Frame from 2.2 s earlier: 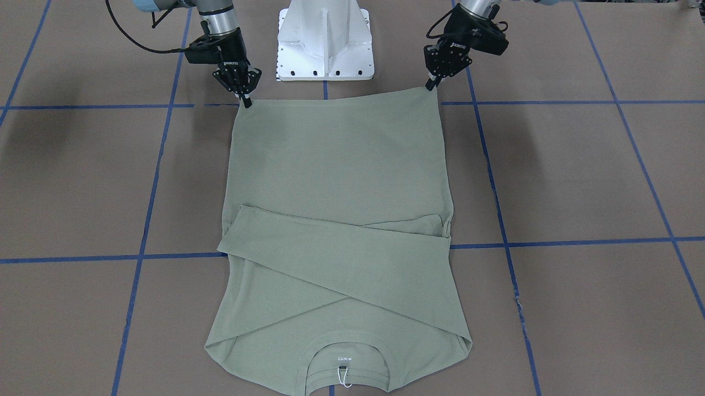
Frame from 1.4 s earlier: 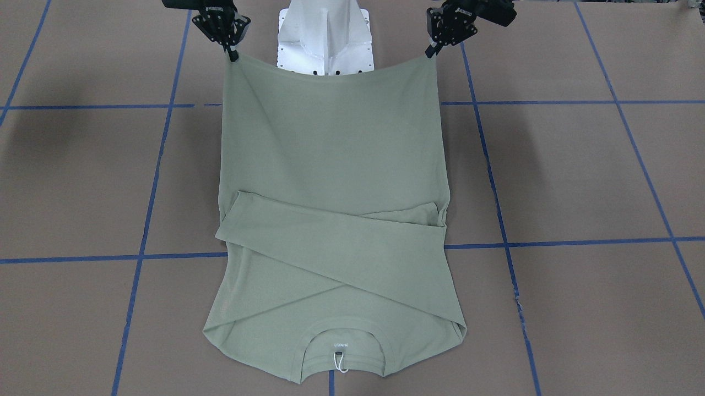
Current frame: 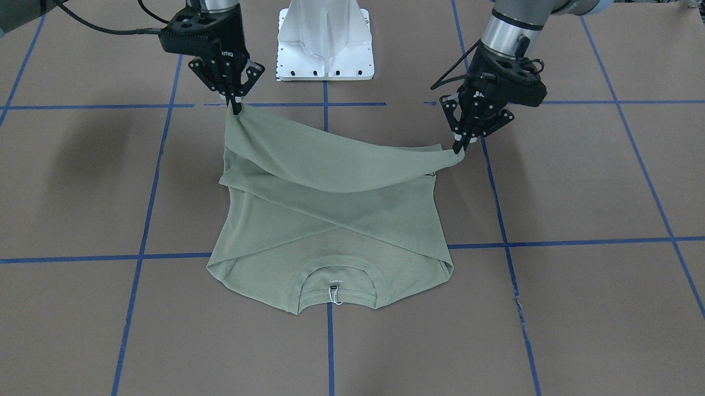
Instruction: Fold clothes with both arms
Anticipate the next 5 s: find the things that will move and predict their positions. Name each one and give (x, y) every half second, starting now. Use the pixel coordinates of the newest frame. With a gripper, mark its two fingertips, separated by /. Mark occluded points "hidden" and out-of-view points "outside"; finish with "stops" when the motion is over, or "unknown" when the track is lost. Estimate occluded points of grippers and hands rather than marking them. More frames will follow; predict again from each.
green long-sleeve shirt: (332, 213) (333, 220) (335, 226) (336, 229) (336, 229) (336, 229) (336, 229) (336, 229) (336, 229) (346, 237) (370, 256)
robot's left gripper: (457, 152)/(456, 152) (454, 220)/(453, 220) (459, 264)/(458, 264) (459, 269)/(457, 269) (462, 266)/(449, 264) (469, 214)/(429, 202) (462, 180)/(431, 171) (450, 172)/(430, 168) (443, 169)/(429, 166) (437, 170)/(437, 170) (478, 199)/(477, 199)
robot's right gripper: (237, 113)/(236, 113) (233, 187)/(231, 187) (225, 257)/(224, 257) (211, 275)/(210, 274) (226, 282)/(204, 276) (225, 251)/(181, 244) (225, 241)/(181, 235) stops

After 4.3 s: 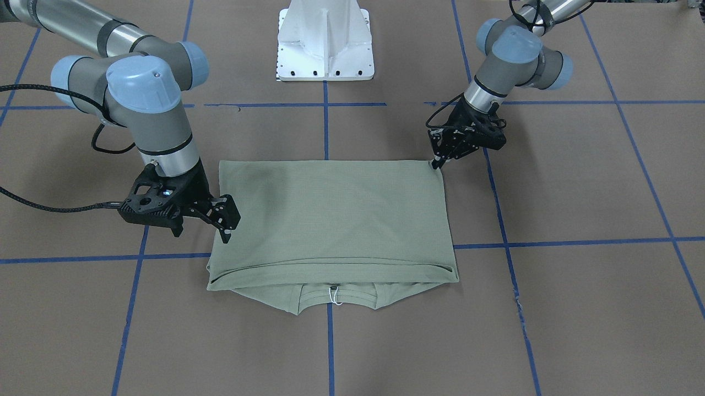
green long-sleeve shirt: (336, 229) (360, 248) (384, 266) (408, 285) (416, 289) stops
robot's left gripper: (437, 169)/(433, 168) (448, 178)/(447, 177) (521, 247)/(520, 247) (545, 351)/(544, 351) (566, 342)/(539, 334) (553, 288)/(508, 274) (512, 262)/(472, 249) stops
robot's right gripper: (226, 240)/(182, 234) (227, 239)/(183, 234) (228, 238)/(184, 233) (237, 223)/(192, 219) (270, 214)/(228, 207) (319, 255)/(282, 244) (331, 273)/(300, 264) (327, 278)/(301, 270) (327, 275)/(304, 269) stops

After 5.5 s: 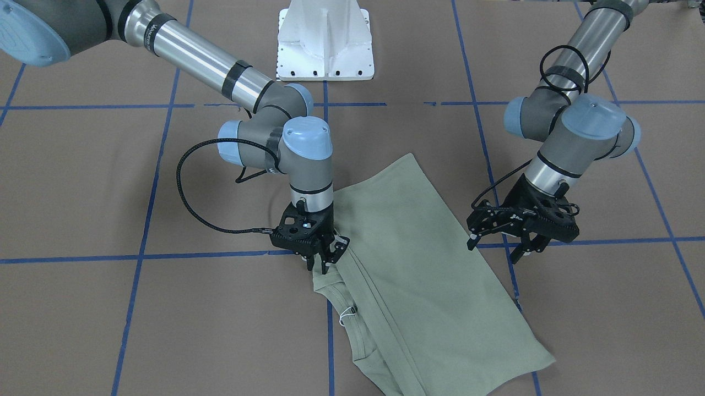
green long-sleeve shirt: (418, 289) (391, 274) (365, 258) (338, 243) (333, 240) stops
robot's left gripper: (510, 261)/(470, 248) (510, 261)/(470, 248) (509, 260)/(469, 248) (507, 259)/(468, 247) (504, 259)/(465, 246) (504, 258)/(465, 245) (500, 257)/(462, 243) (498, 255)/(459, 242) stops
robot's right gripper: (325, 272)/(310, 268) (318, 269)/(318, 268) (303, 227)/(303, 227) (264, 167)/(264, 167) (265, 161)/(247, 159) (296, 161)/(257, 160) (302, 177)/(264, 173) (298, 182)/(262, 178) (286, 182)/(249, 177) (250, 176)/(212, 172) (235, 172)/(196, 168)

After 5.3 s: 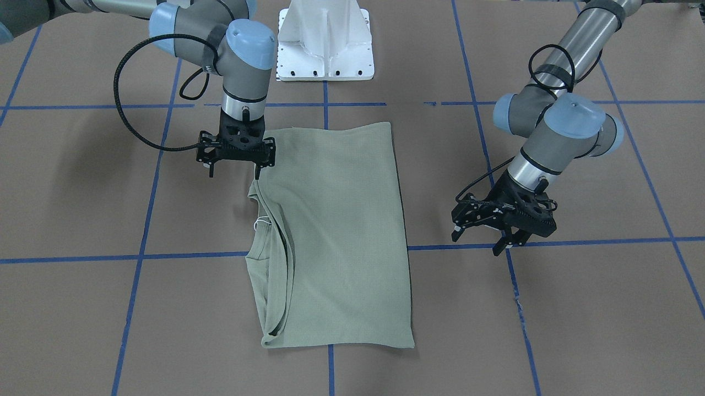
robot's left gripper: (492, 253)/(455, 240) (494, 253)/(456, 240) (494, 254)/(457, 241) (494, 254)/(457, 241) (494, 254)/(457, 241) (494, 254)/(457, 241) (490, 252)/(453, 239) (487, 251)/(450, 238) (451, 226)/(415, 210) (419, 167)/(387, 153) (410, 140)/(386, 136)
robot's right gripper: (254, 178)/(213, 175) (290, 212)/(251, 216) (288, 223)/(259, 226) (282, 225)/(268, 227) (282, 225)/(268, 226) (272, 225)/(272, 225) (244, 217)/(243, 217) (254, 210)/(235, 212) (265, 178)/(224, 181) (258, 141)/(224, 144) (256, 136)/(227, 138)

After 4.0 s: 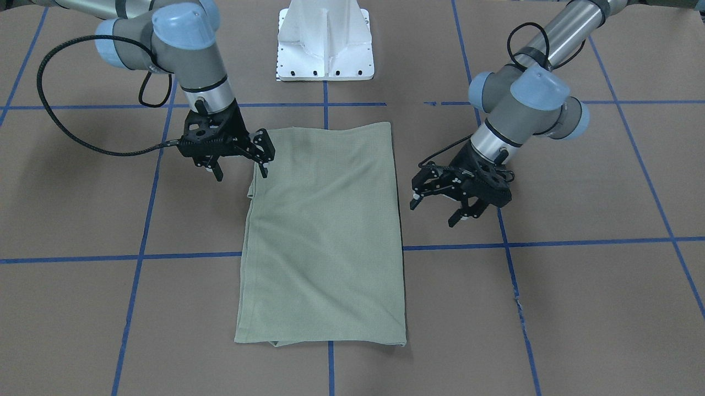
robot's left gripper: (449, 225)/(414, 209) (419, 166)/(387, 152) (409, 140)/(386, 136) (398, 132)/(380, 131) (394, 127)/(375, 127) (389, 127)/(374, 127) (388, 128)/(375, 128) (382, 129)/(381, 129) stops
robot's right gripper: (264, 177)/(224, 180) (258, 141)/(224, 144) (256, 136)/(227, 138) (254, 139)/(225, 140) (253, 140)/(225, 141) (253, 140)/(225, 141) (254, 140)/(225, 141) (257, 142)/(229, 141) (284, 139)/(256, 131) (291, 146)/(266, 136) (293, 147)/(268, 137)

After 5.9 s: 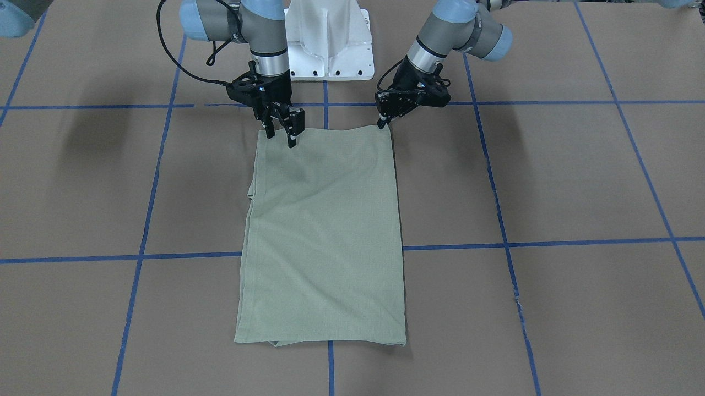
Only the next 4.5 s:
green long-sleeve shirt: (324, 238) (324, 238) (324, 238) (325, 234) (323, 212) (321, 189) (319, 172) (319, 182) stops
robot's left gripper: (381, 128)/(380, 128) (381, 128)/(380, 128) (380, 127)/(380, 127) (378, 117)/(377, 117) (380, 41)/(379, 41) (376, 54)/(375, 53) (380, 131)/(379, 131) (387, 182)/(386, 182) (392, 198)/(390, 198) (406, 204)/(386, 201)
robot's right gripper: (292, 147)/(271, 138) (292, 147)/(275, 140) (289, 145)/(286, 144) (287, 136)/(285, 135) (267, 63)/(265, 63) (268, 68)/(267, 68) (278, 129)/(276, 128) (272, 165)/(270, 165) (280, 184)/(278, 183) (296, 189)/(270, 181)

